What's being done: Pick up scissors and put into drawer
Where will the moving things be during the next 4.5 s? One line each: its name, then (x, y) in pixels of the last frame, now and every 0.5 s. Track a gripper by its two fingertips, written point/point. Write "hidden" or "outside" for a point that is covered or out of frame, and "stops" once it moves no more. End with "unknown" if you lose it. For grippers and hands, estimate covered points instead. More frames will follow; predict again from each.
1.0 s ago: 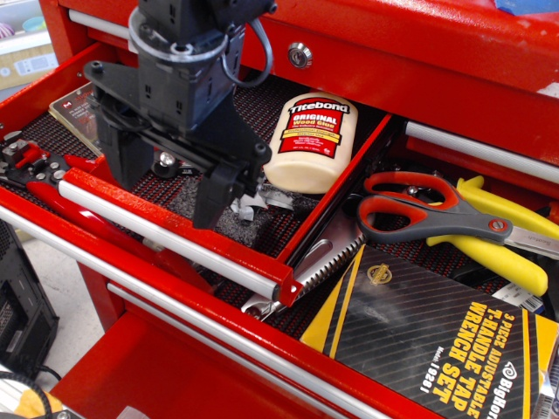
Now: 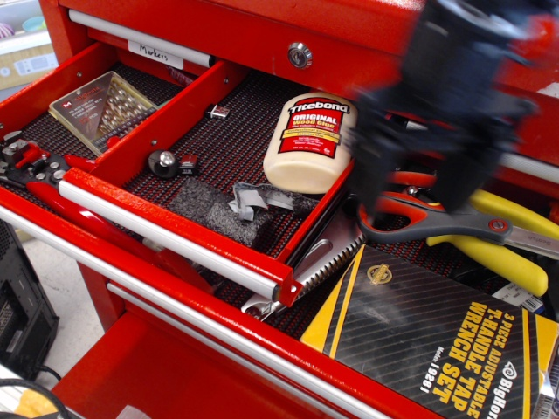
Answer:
red and gray scissors: (458, 218) (458, 218) (458, 218) (459, 217) (463, 212) (457, 217) (456, 213) (445, 199) (404, 107) (342, 83)
black robot gripper: (365, 211)/(451, 209) (403, 219)/(478, 206) (442, 227)/(505, 202) (463, 251)/(519, 218) (473, 264)/(510, 231) (470, 265)/(491, 241) (464, 253)/(485, 235) (448, 226)/(470, 211) (420, 107)/(441, 93) (332, 79)/(354, 65)

